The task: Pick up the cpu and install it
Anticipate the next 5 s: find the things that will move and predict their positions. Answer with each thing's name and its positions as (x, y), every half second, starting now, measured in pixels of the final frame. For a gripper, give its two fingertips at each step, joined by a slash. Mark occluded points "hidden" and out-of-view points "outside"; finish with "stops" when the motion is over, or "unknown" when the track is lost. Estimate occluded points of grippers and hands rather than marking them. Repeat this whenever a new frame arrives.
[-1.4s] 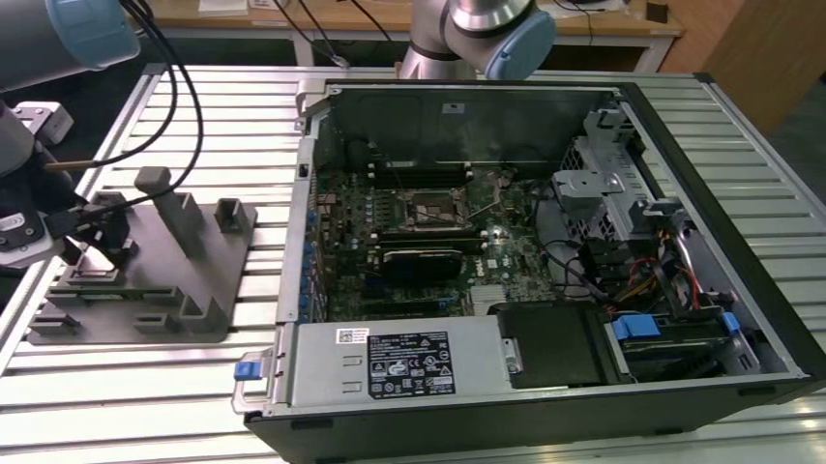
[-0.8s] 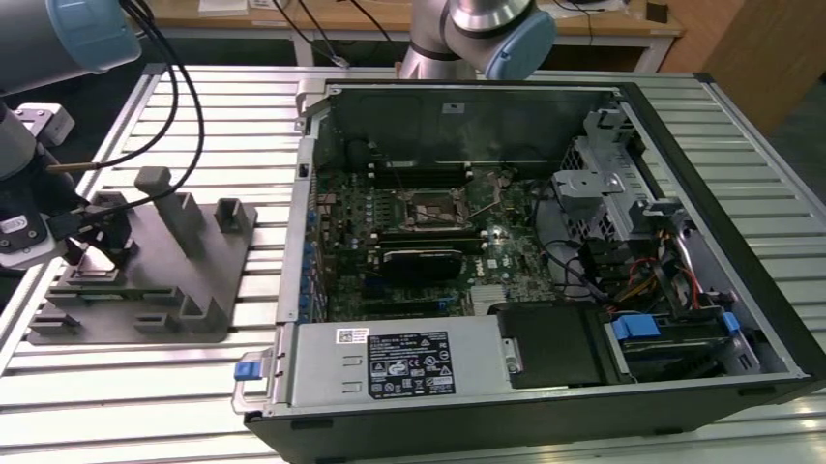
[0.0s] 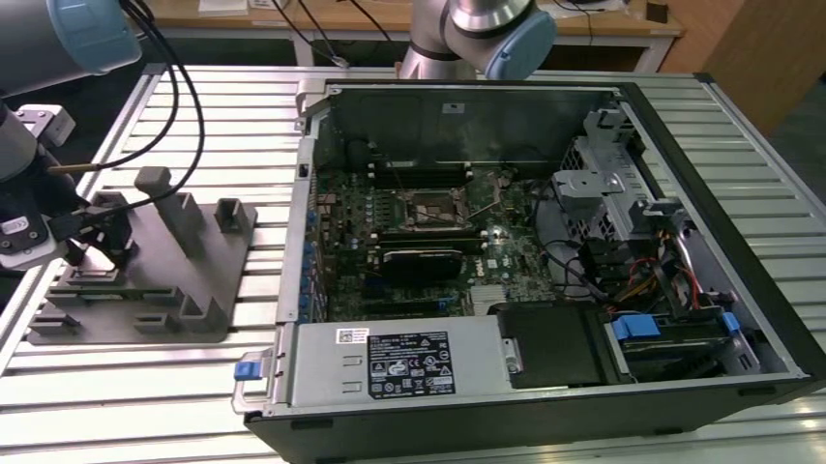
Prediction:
silver square CPU: (94, 263) (94, 263) (94, 263) (94, 263) (94, 263) (94, 262) (94, 262) (94, 262) (90, 257) (86, 252) (81, 248)

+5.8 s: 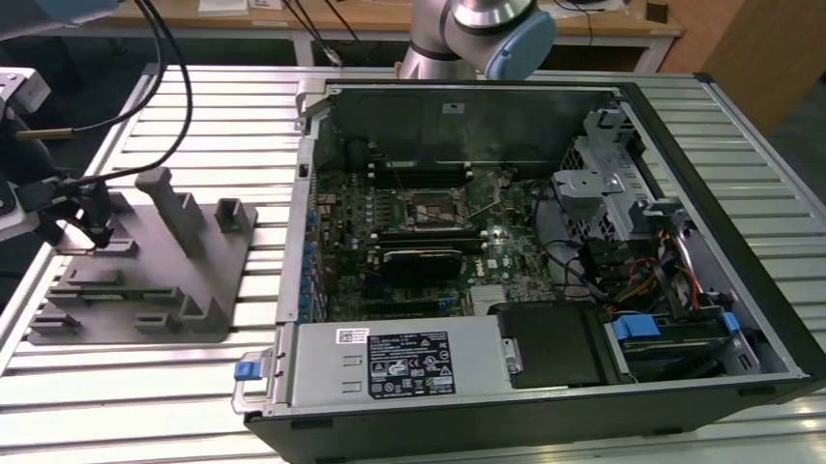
silver square CPU: (74, 240) (68, 234) (62, 228) (57, 223) (51, 217) (45, 211) (39, 205) (33, 198) (27, 192) (21, 185) (14, 178)
gripper: (104, 240)/(65, 239) (99, 234)/(60, 234) (95, 229)/(55, 228) (90, 223)/(50, 223) (85, 217)/(44, 217) (79, 211)/(38, 210) (75, 205)/(32, 205) (70, 199)/(26, 199) (64, 193)/(20, 192) (59, 187)/(14, 186) (53, 180)/(7, 179)

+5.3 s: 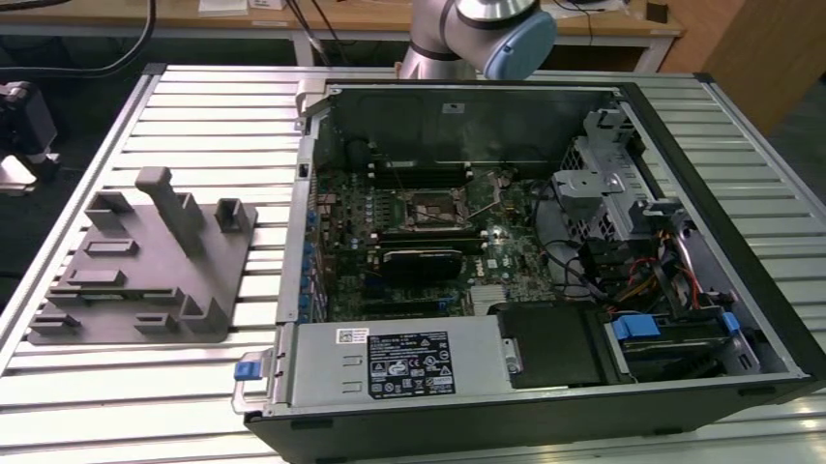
silver square CPU: (10, 174) (8, 166) (5, 158) (2, 150) (1, 147) (1, 146) (10, 145) (20, 143) (30, 142) (41, 141) (57, 140)
gripper: (49, 175)/(3, 174) (42, 167)/outside (35, 158)/outside (26, 147)/outside (23, 144)/outside (23, 144)/outside (32, 144)/outside (45, 144)/outside (61, 144)/(11, 142) (78, 143)/(28, 142) (94, 143)/(44, 142)

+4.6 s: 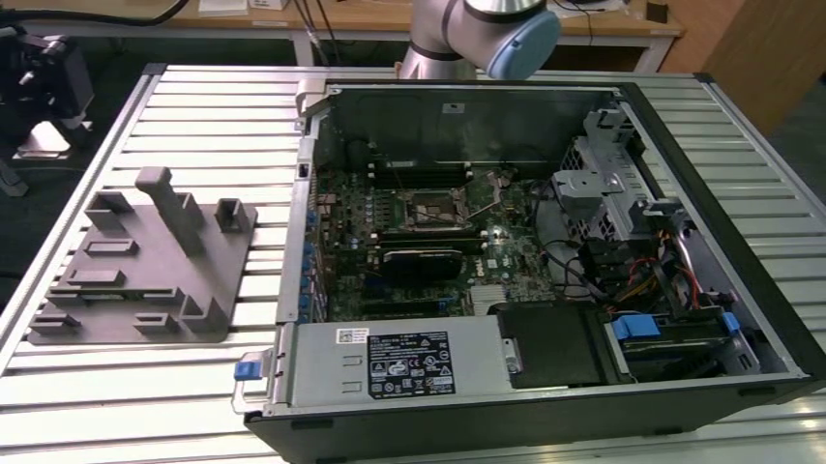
silver square CPU: (43, 140) (60, 140) (78, 139) (95, 139) (112, 139) (128, 139) (144, 139) (160, 139) (176, 139) (193, 138) (210, 138)
gripper: (81, 143)/(32, 142) (97, 143)/(48, 142) (114, 143)/(65, 142) (130, 143)/(81, 142) (146, 143)/(97, 142) (161, 143)/(112, 142) (176, 143)/(128, 142) (191, 143)/(143, 142) (207, 143)/(159, 142) (223, 143)/(176, 142) (239, 143)/(192, 142)

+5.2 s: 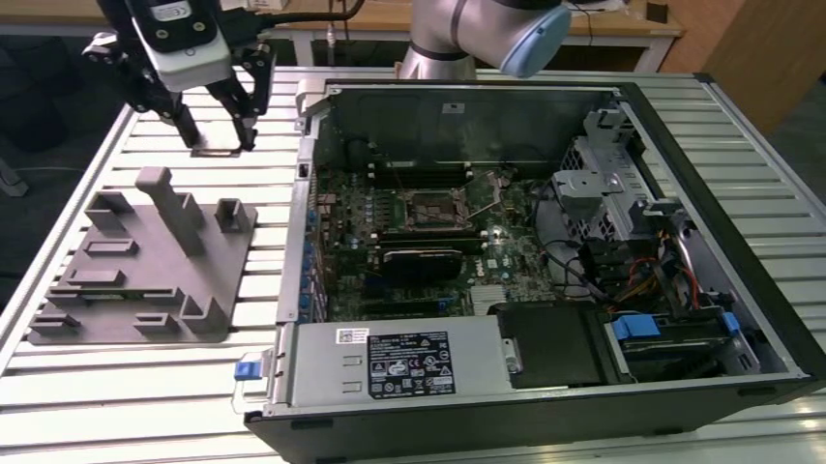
silver square CPU: (217, 138) (233, 138) (249, 138) (265, 138) (282, 137) (299, 137) (317, 137) (336, 137) (354, 136) (373, 136) (391, 135)
gripper: (246, 143)/(199, 142) (261, 143)/(214, 141) (276, 143)/(230, 141) (292, 143)/(246, 141) (308, 142)/(262, 141) (325, 142)/(279, 141) (343, 142)/(297, 141) (360, 142)/(315, 141) (377, 142)/(332, 141) (396, 142)/(351, 141) (414, 142)/(369, 141)

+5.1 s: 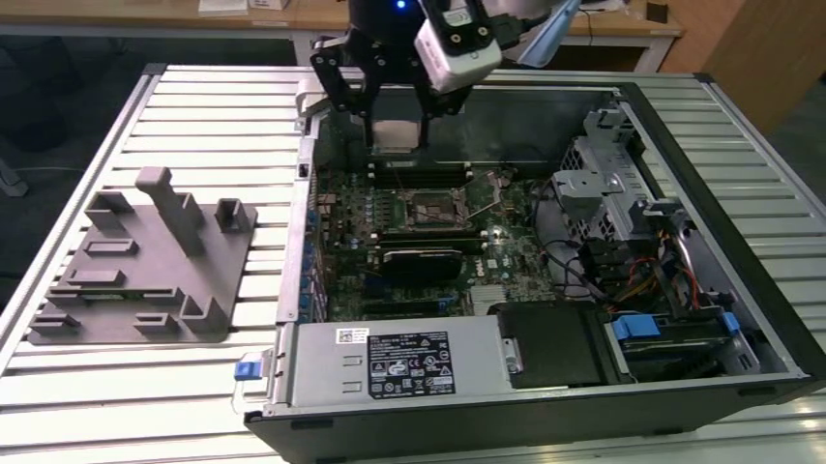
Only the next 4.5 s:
silver square CPU: (395, 135) (408, 136) (422, 137) (424, 143) (428, 150) (431, 157) (435, 163) (438, 166) stops
gripper: (418, 142)/(373, 141) (434, 142)/(390, 141) (443, 143)/(399, 142) (445, 149)/(401, 148) (448, 155)/(405, 154) (452, 162)/(410, 161) (455, 167)/(414, 166) (458, 172)/(417, 171) stops

